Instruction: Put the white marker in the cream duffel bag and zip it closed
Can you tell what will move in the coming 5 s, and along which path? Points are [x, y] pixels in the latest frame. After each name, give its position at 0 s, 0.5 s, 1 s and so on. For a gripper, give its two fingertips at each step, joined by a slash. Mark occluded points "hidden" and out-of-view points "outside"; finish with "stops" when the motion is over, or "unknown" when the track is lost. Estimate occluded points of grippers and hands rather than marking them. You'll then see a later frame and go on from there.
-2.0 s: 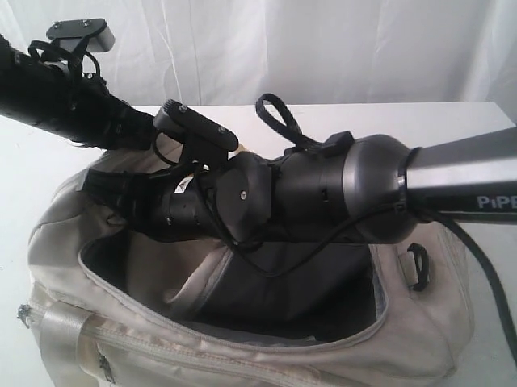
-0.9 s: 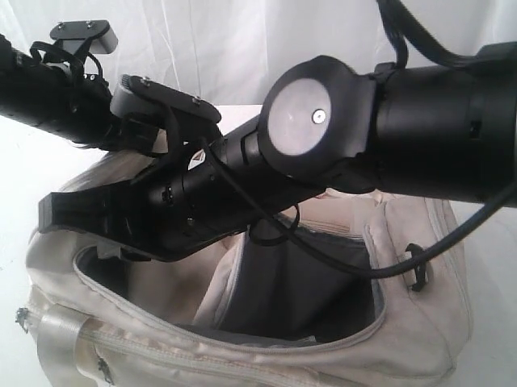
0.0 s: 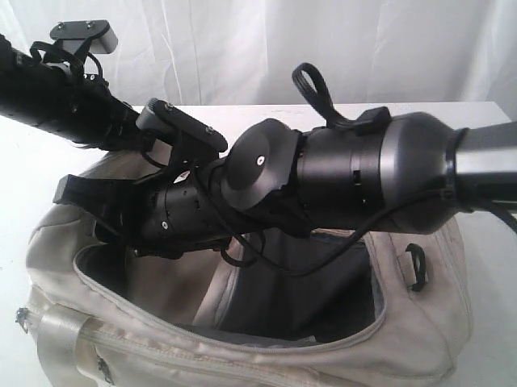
cream duffel bag: [247, 289] [247, 289] [247, 289] [246, 290] [244, 294] [258, 295] [262, 299] [260, 303] [259, 306] [262, 308] [267, 310]
robot's left gripper: [92, 79]/[102, 78] [92, 79]/[102, 78] [92, 79]/[102, 78] [93, 81]/[103, 81] [101, 93]/[110, 93] [105, 93]/[115, 92] [103, 91]/[118, 90] [88, 70]/[122, 66] [100, 90]/[139, 84] [114, 103]/[153, 99] [136, 113]/[143, 112]
robot's right gripper: [89, 227]/[128, 238] [112, 226]/[148, 237] [132, 227]/[142, 230] [115, 224]/[126, 226] [129, 265]/[139, 264] [156, 225]/[167, 223] [157, 229]/[168, 226] [145, 245]/[155, 241] [145, 246]/[155, 242] [132, 223]/[142, 219] [134, 223]/[145, 218]

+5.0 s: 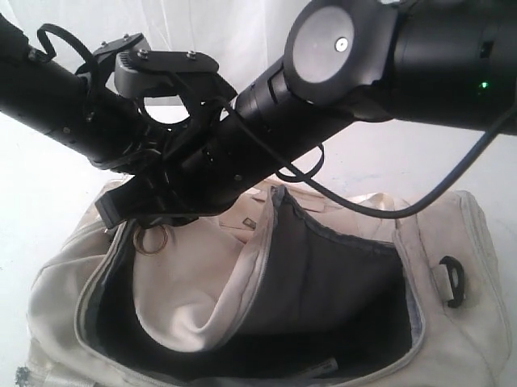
cream duffel bag: [267, 310] [269, 310] [269, 311] [269, 313] [266, 322] [260, 343] [271, 309] [283, 295] stops
robot's left gripper: [136, 113]/[143, 112] [140, 113]/[146, 112] [140, 115]/[146, 114] [142, 127]/[148, 126] [122, 76]/[125, 75] [107, 53]/[110, 52] [90, 54]/[93, 53] [88, 47]/[96, 44] [114, 86]/[144, 75] [130, 121]/[157, 111] [153, 118]/[155, 117]
robot's right gripper: [134, 223]/[145, 218] [145, 243]/[155, 239] [127, 261]/[138, 256] [105, 296]/[116, 290] [84, 376]/[98, 366] outside [146, 197]/[156, 193] [149, 186]/[157, 182] [139, 196]/[147, 191] [139, 199]/[147, 194] [141, 195]/[149, 190]

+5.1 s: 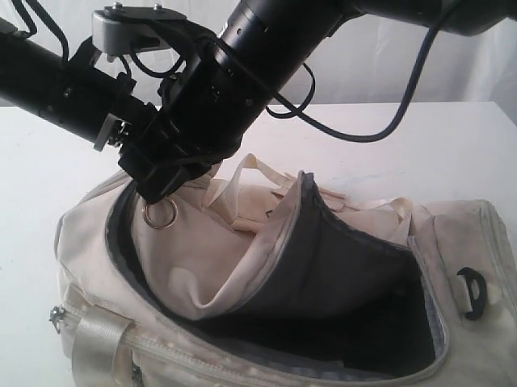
cream duffel bag: [286, 295] [286, 295] [285, 296] [285, 297] [289, 295] [290, 295] [289, 296] [288, 297] [290, 296] [296, 292] [289, 272]
robot's left gripper: [153, 117]/[155, 117] [152, 112]/[154, 111] [129, 107]/[155, 106] [135, 120]/[165, 126] [156, 122]/[163, 123] [154, 114]/[162, 115] [159, 127]/[166, 129] [160, 127]/[167, 128] [148, 127]/[155, 129] [160, 112]/[167, 112] [134, 78]/[143, 78]
robot's right gripper: [141, 195]/[149, 190] [144, 194]/[151, 189] [145, 203]/[153, 197] [150, 207]/[157, 202] [158, 202]/[165, 196] [151, 218]/[157, 211] [146, 239]/[153, 232] [144, 242]/[151, 234] [129, 241]/[135, 231] [191, 200]/[194, 190] outside/[15, 264]

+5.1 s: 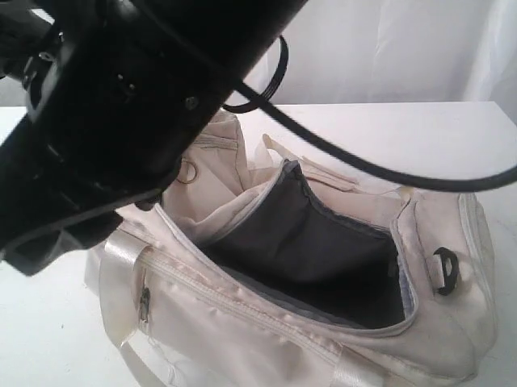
robot's right gripper: [2, 272]/[51, 231] [136, 174]/[168, 146] [172, 145]/[195, 140] [167, 178]/[185, 171] [169, 172]/[182, 167] [190, 173]/[202, 169] [182, 172]/[194, 169] [172, 190]/[177, 189] [157, 155]/[158, 155] [121, 212]/[123, 211] [205, 277]/[208, 275]

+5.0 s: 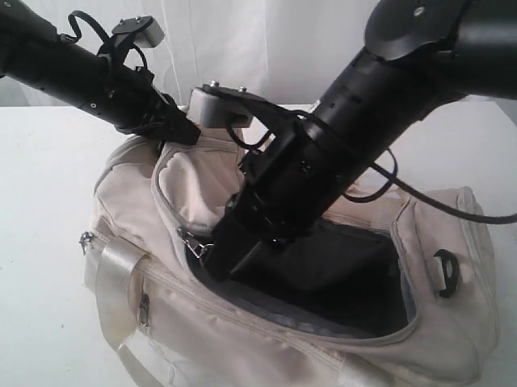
cream duffel bag: [289, 268] [296, 268] [295, 268] [294, 268] [291, 268] [288, 267] [288, 266] [289, 264] [298, 261] [309, 257] [310, 257]
robot's left gripper: [139, 83]/[148, 83] [137, 81]/[145, 82] [138, 84]/[146, 84] [138, 84]/[146, 85] [138, 84]/[146, 85] [137, 83]/[145, 84] [137, 82]/[145, 83] [136, 81]/[144, 82] [137, 83]/[145, 84] [120, 55]/[145, 62] [79, 77]/[116, 71]
robot's right gripper: [205, 277]/[208, 275] [357, 293]/[359, 290] [290, 267]/[305, 253] [239, 274]/[258, 258] [193, 288]/[220, 270] [211, 295]/[243, 283] [188, 279]/[218, 270] [206, 263]/[209, 263] [231, 250]/[234, 249] [234, 248]/[237, 246] [236, 238]/[238, 237]

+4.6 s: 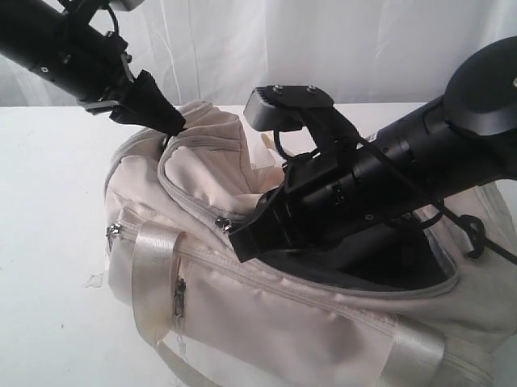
cream duffel bag: [309, 257] [310, 256] [311, 256] [317, 255] [323, 254] [330, 252] [343, 238] [342, 232] [329, 242] [324, 244] [324, 245]
robot's left gripper: [107, 57]/[137, 64] [86, 89]/[123, 81] [122, 101]/[158, 93] [140, 112]/[152, 109] [146, 101]/[149, 100] [154, 102]/[157, 102] [166, 100]/[169, 98] [170, 102]/[173, 100] [159, 133]/[170, 135] [129, 73]/[147, 105] [176, 123]/[183, 180]
robot's right gripper: [235, 246]/[238, 244] [236, 237]/[239, 236] [236, 236]/[239, 234] [234, 233]/[237, 231] [233, 223]/[236, 222] [302, 224]/[305, 223] [367, 201]/[370, 199] [372, 190]/[376, 189] [295, 225]/[298, 223] [288, 226]/[290, 224] [287, 231]/[290, 229]

